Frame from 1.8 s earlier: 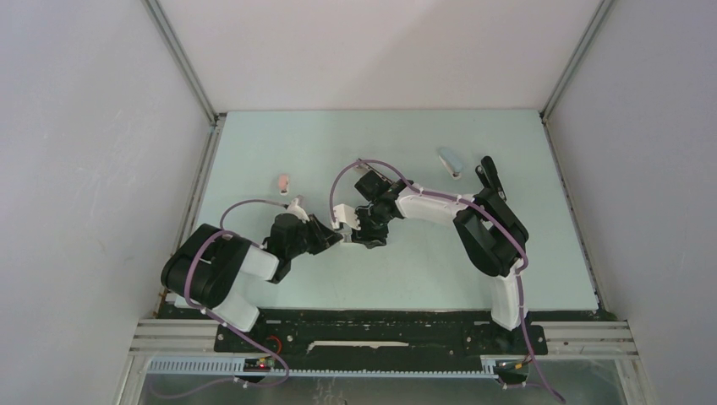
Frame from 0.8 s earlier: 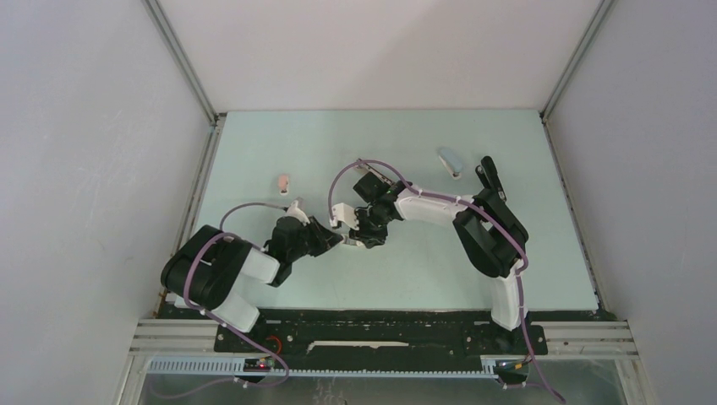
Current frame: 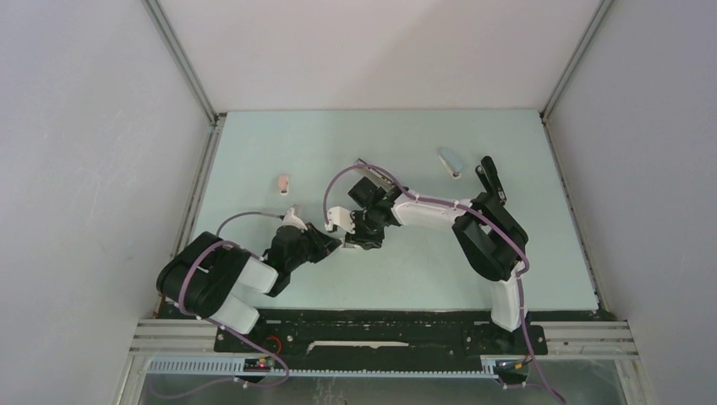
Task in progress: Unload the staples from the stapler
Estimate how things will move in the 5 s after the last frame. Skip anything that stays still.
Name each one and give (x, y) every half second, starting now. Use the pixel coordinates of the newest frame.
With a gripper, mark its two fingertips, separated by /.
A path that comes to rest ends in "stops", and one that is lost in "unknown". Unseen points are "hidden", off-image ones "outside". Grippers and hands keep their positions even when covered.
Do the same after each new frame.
robot's left gripper: (339, 241)/(340, 241) (339, 242)/(340, 242) (337, 242)/(343, 239) (326, 235)/(338, 232) (308, 232)/(329, 229) (318, 240)/(336, 238) (325, 246)/(337, 243) (330, 243)/(338, 241) (335, 242)/(339, 241) stops
robot's right gripper: (365, 249)/(365, 239) (365, 250)/(364, 238) (370, 250)/(369, 233) (375, 243)/(375, 219) (377, 240)/(376, 215) (380, 238)/(377, 215) (380, 244)/(376, 222) (372, 246)/(367, 226) (372, 246)/(369, 233) (372, 250)/(369, 241) (369, 249)/(368, 242)

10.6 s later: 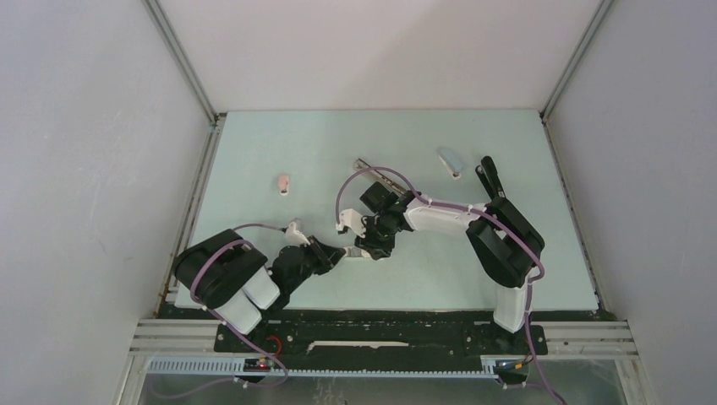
robot's right gripper: (374, 258)/(375, 249) (375, 255)/(375, 245) (374, 255)/(373, 245) (378, 259)/(376, 244) (378, 248)/(378, 228) (387, 242)/(393, 229) (382, 239)/(392, 237) (381, 247)/(390, 246) (382, 249)/(388, 248) (384, 245)/(388, 245) (391, 240)/(399, 237)

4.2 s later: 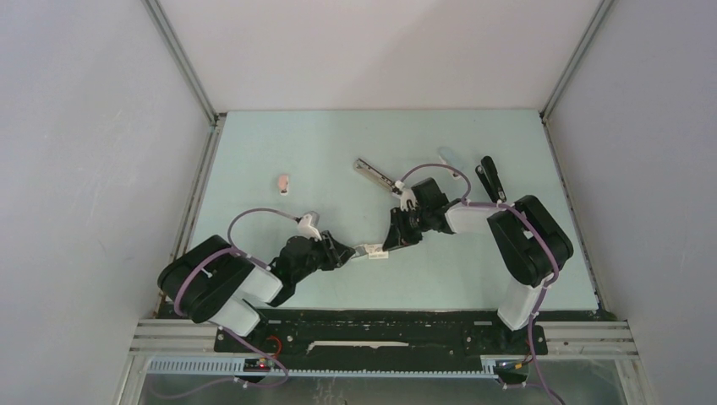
robot's left gripper: (347, 250)/(354, 249) (345, 250)/(355, 249) (323, 229)/(344, 235) (324, 227)/(348, 243) (332, 227)/(354, 246) (335, 218)/(357, 238) (333, 215)/(356, 236) (332, 214)/(354, 235) (331, 214)/(354, 236) (331, 215)/(354, 236) (335, 222)/(356, 242)
robot's right gripper: (384, 247)/(388, 247) (385, 242)/(392, 242) (390, 237)/(395, 227) (396, 248)/(389, 223) (399, 254)/(391, 230) stops

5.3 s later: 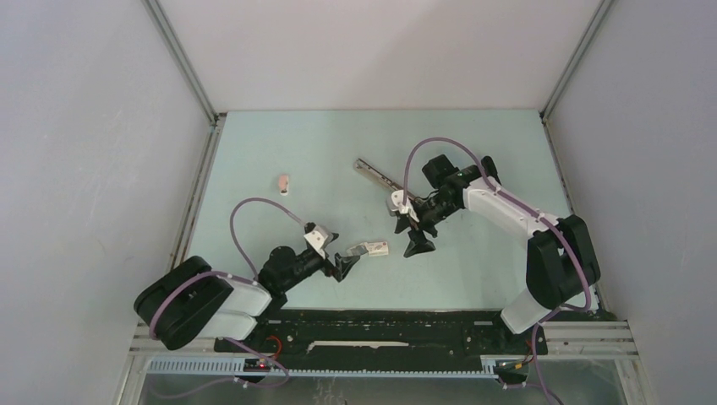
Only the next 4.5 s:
robot's left gripper: (340, 235)/(359, 255) (345, 237)/(363, 257) (348, 244)/(360, 258) (354, 246)/(362, 257) (357, 249)/(364, 258) (357, 252)/(363, 260) (360, 252)/(366, 260) stops
robot's right gripper: (405, 255)/(396, 233) (406, 254)/(398, 232) (404, 252)/(397, 231) (396, 262)/(390, 238) (388, 256)/(383, 232) (383, 259)/(378, 235) (388, 260)/(379, 238) (388, 258)/(380, 241) (386, 255)/(380, 243) (384, 254)/(379, 243)

